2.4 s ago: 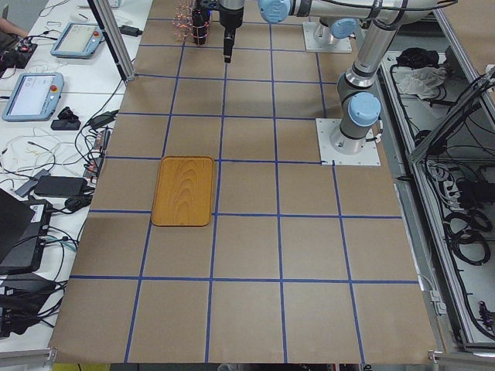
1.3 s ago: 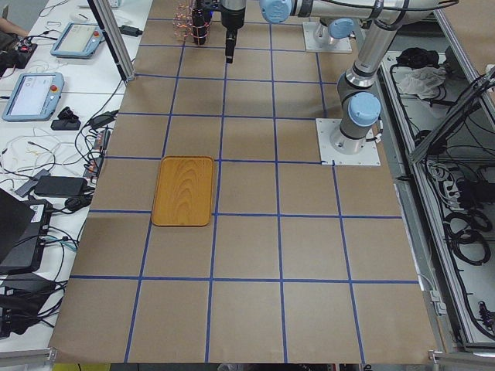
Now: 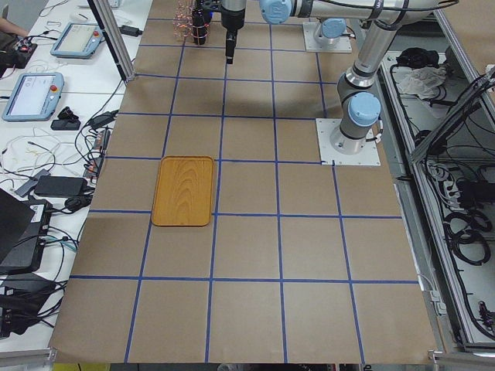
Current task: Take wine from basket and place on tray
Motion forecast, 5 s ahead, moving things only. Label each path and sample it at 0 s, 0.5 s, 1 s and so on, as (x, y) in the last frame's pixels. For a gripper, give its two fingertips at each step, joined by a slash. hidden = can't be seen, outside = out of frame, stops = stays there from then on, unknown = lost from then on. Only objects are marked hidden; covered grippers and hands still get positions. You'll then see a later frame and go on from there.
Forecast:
robot's left gripper: (230, 64)/(232, 49) (230, 64)/(232, 49) (230, 64)/(232, 49) (229, 64)/(232, 49) (229, 64)/(231, 49) (229, 64)/(231, 49) (223, 79)/(223, 63) (221, 95)/(221, 77) (221, 106)/(222, 88) stops
robot's right gripper: outside outside outside outside outside outside outside (236, 8)/(238, 4) (249, 30)/(251, 26) (251, 40)/(253, 36) (252, 43)/(255, 39)

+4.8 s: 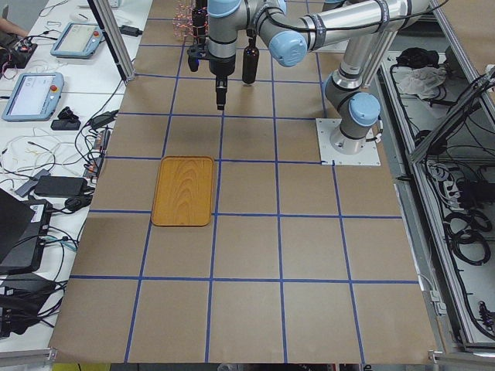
robot's left gripper: (221, 109)/(222, 91) (221, 109)/(222, 91) (221, 110)/(222, 91) (222, 110)/(222, 91) (222, 109)/(222, 91) (223, 108)/(224, 89) (221, 101)/(222, 82) (223, 75)/(225, 58) (236, 51)/(237, 35) (252, 46)/(253, 31) (256, 44)/(257, 31)
robot's right gripper: (251, 42)/(254, 38) (253, 43)/(255, 39) (257, 46)/(260, 41) (259, 47)/(261, 42) (258, 48)/(262, 39) (256, 45)/(261, 33) (245, 22)/(249, 9) outside outside outside outside

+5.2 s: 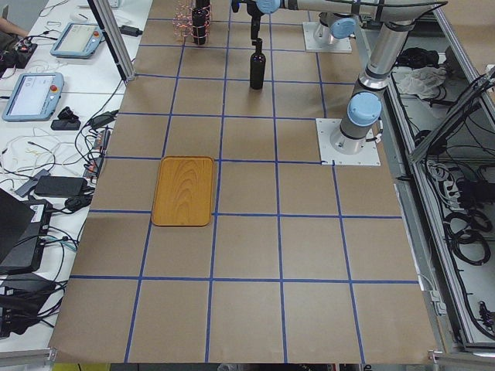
dark wine bottle: (258, 67) (258, 67) (255, 66) (252, 66) (248, 67) (227, 93) (205, 119) (188, 143) (182, 162) (178, 175) (178, 175)
robot's left gripper: (255, 46)/(257, 32) (255, 54)/(257, 41) (256, 54)/(258, 46) (254, 52)/(255, 47) (248, 50)/(249, 45) (225, 58)/(227, 53) (202, 91)/(204, 85) (181, 129)/(183, 123) (174, 152)/(177, 146) (173, 160)/(176, 153) (173, 161)/(175, 154)

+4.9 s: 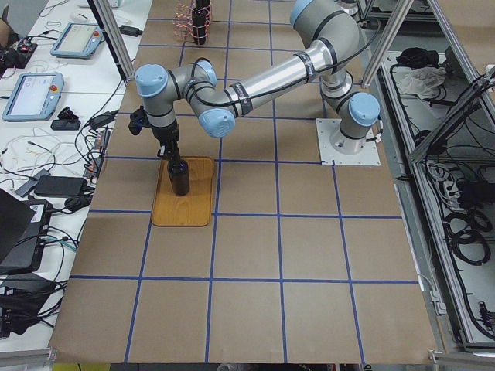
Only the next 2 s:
robot's left gripper: (173, 161)/(176, 154) (172, 160)/(176, 149) (182, 134)/(187, 114) (196, 77)/(198, 61) (214, 52)/(217, 37)

